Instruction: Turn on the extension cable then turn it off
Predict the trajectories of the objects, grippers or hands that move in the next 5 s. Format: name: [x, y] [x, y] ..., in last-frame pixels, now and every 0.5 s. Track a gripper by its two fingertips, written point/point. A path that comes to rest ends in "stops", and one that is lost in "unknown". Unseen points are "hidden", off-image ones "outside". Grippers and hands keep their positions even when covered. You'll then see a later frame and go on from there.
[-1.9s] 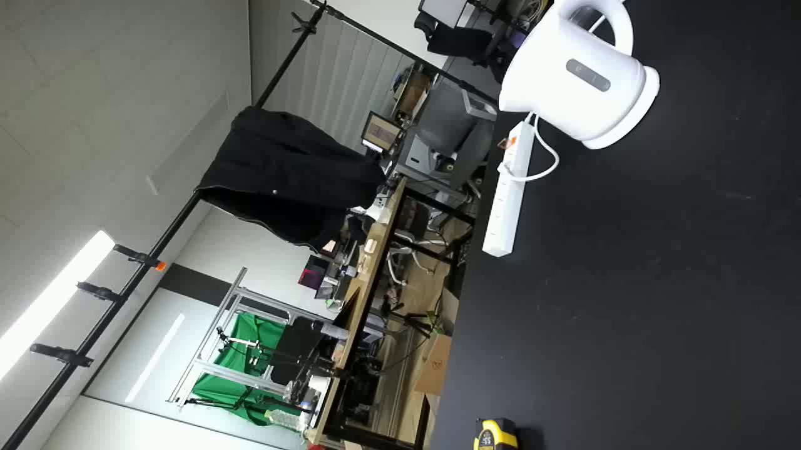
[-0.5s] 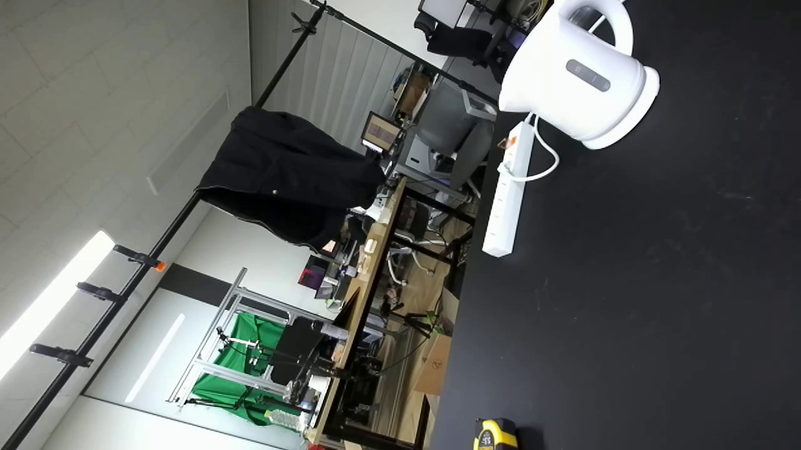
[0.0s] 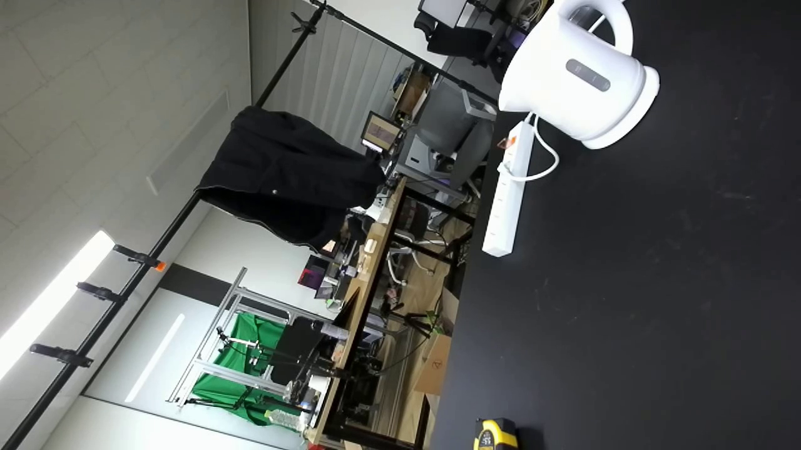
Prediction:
black robot gripper: outside outside outside [387, 1]/[396, 0] [395, 14]/[394, 2] [397, 19]/[392, 3] [403, 37]/[403, 20] [440, 78]/[445, 69] [471, 106]/[476, 101] [494, 124]/[497, 120] [500, 126]/[503, 123]

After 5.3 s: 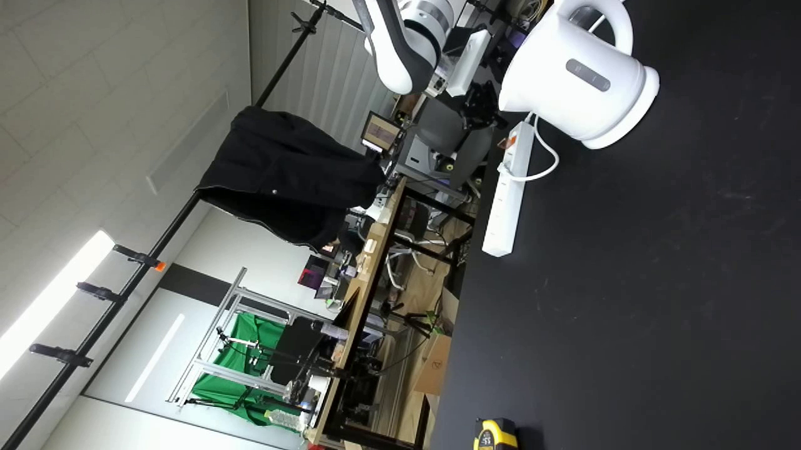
white power strip: [508, 190] [508, 190] [508, 190] [508, 190] [508, 191] [507, 188] [507, 183] [515, 177] stops
black robot gripper: [503, 127]/[506, 124] [504, 136]/[507, 132] [507, 137]/[510, 133] [511, 140]/[513, 136] [511, 141]/[513, 137] [512, 138]/[514, 134] [518, 131]/[521, 127] [527, 119]/[530, 116] [533, 112]/[536, 109] stops

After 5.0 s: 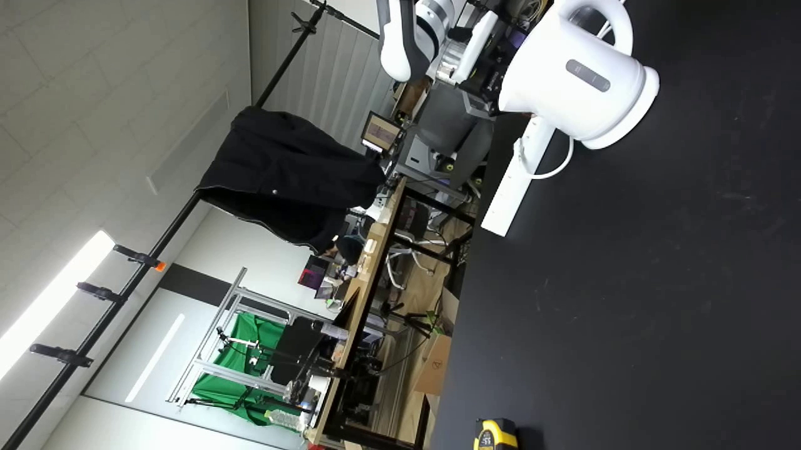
black robot gripper: [532, 114]/[534, 110] [532, 111]/[534, 108] [532, 110]/[533, 106] [532, 110]/[533, 106] [528, 113]/[529, 109] [522, 117]/[525, 113] [513, 108]/[516, 104] [517, 102]/[519, 98] [528, 107]/[530, 103] [519, 116]/[522, 112] [513, 116]/[516, 112]

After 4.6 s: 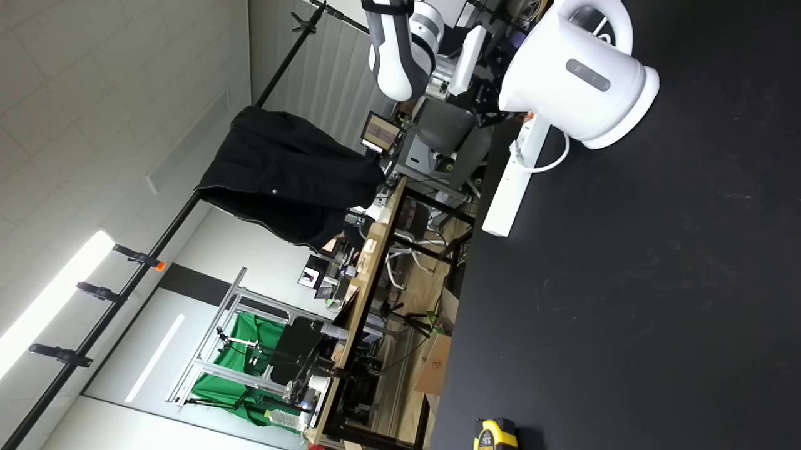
black robot gripper: [517, 117]/[519, 114] [512, 116]/[515, 112] [515, 110]/[518, 106] [520, 100]/[524, 96] [522, 96]/[526, 93] [522, 96]/[526, 93] [521, 96]/[525, 93] [521, 96]/[524, 93] [521, 102]/[525, 98] [522, 110]/[526, 106] [523, 118]/[527, 114]

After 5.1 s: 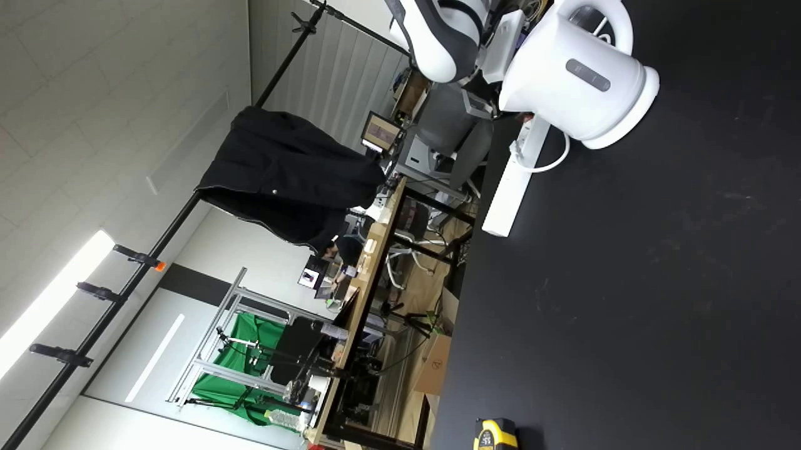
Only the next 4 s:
black robot gripper: [523, 120]/[527, 116] [523, 121]/[527, 117] [523, 121]/[527, 117] [525, 120]/[527, 116] [527, 119]/[529, 115] [508, 113]/[511, 109] [502, 110]/[505, 106] [507, 110]/[509, 106] [494, 103]/[498, 99]

